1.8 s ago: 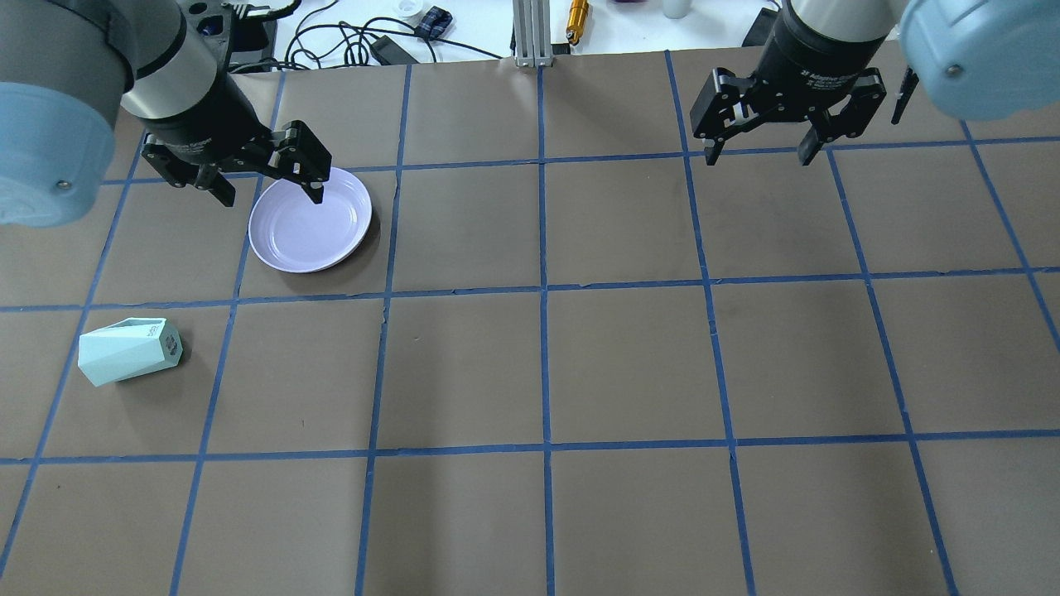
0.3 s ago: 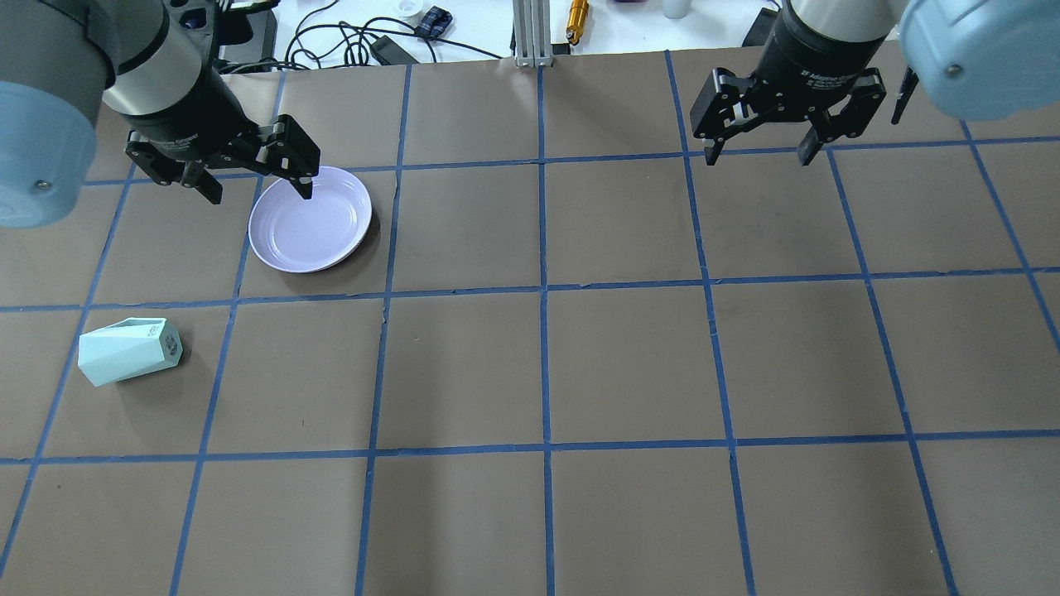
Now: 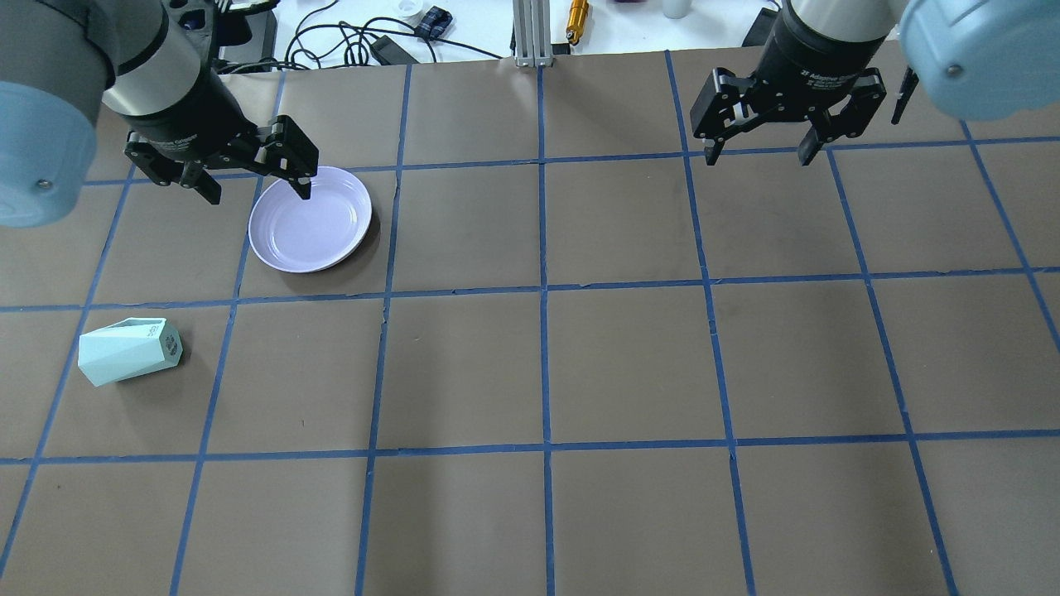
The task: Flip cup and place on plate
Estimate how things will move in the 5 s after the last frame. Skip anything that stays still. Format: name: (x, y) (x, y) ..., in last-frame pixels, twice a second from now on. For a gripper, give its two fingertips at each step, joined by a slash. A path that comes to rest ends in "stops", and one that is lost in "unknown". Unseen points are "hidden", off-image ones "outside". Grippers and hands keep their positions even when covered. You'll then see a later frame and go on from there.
robot's left gripper: (223, 198)/(305, 193) (180, 199)/(261, 193) (103, 218)/(176, 213) (52, 247)/(116, 243) (25, 290)/(79, 280) (28, 325)/(73, 308) (40, 339)/(76, 321) (53, 355)/(80, 336) (82, 367)/(96, 345) (101, 364)/(106, 343) (112, 351)/(112, 344)

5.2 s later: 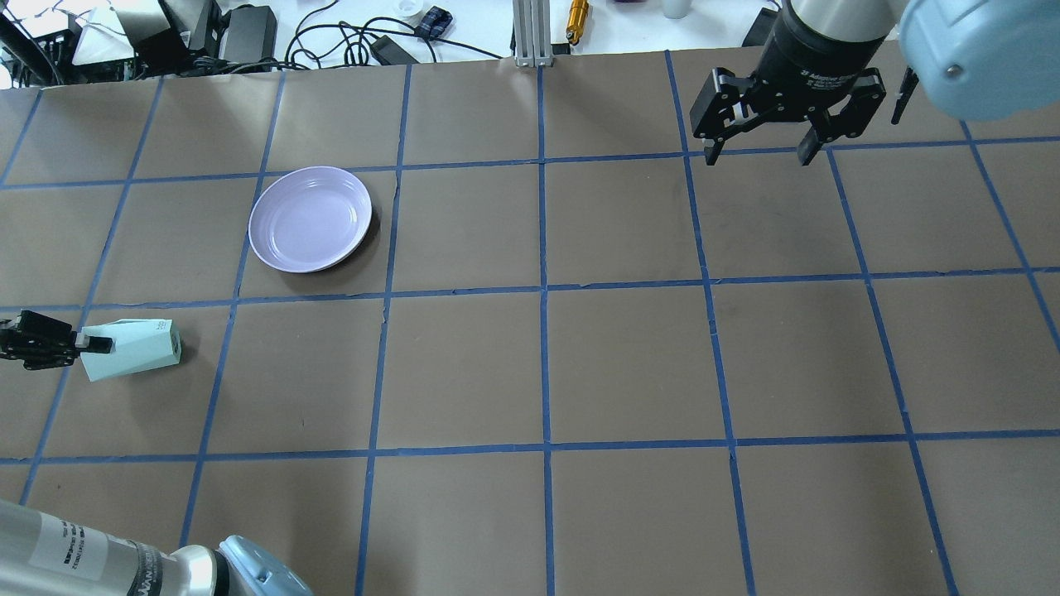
mint green faceted cup: (129, 348) (107, 336) (98, 322) (109, 302) (131, 265) (173, 218) (229, 191) (268, 197) (284, 207) (290, 219) (291, 222)
robot's left gripper: (110, 348)/(110, 345) (91, 334)/(91, 332) (83, 323)/(83, 321) (97, 307)/(98, 306) (132, 268)/(135, 268) (181, 225)/(184, 226) (242, 205)/(245, 206) (284, 208)/(286, 210) (293, 220)/(296, 222) (300, 226)/(303, 228) (274, 197)/(315, 219)

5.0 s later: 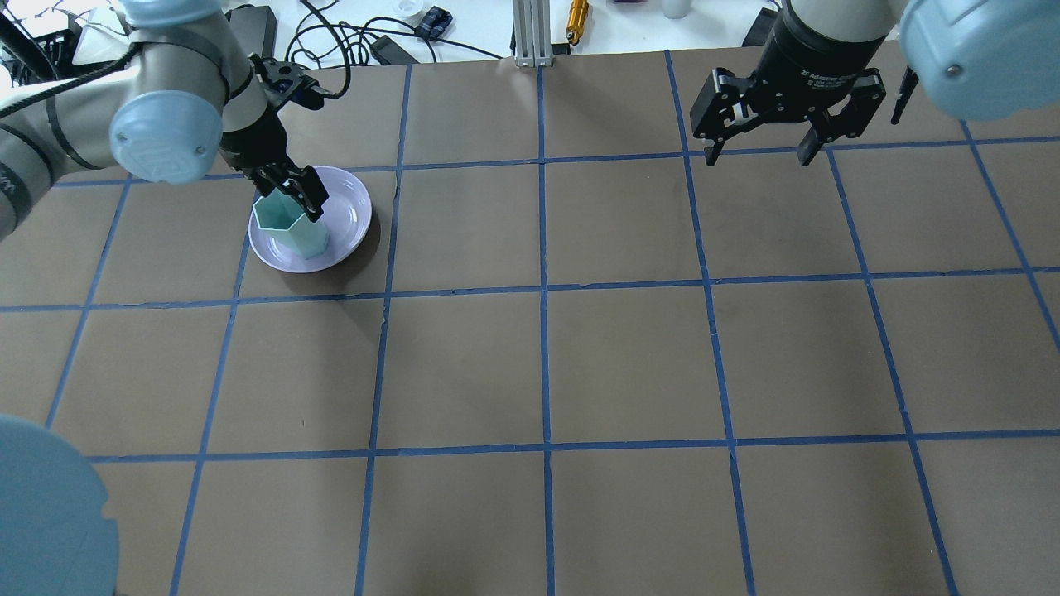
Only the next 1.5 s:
robot's left gripper: (272, 196)/(315, 217) (250, 190)/(316, 206) (241, 207)/(323, 212) (225, 232)/(314, 225)

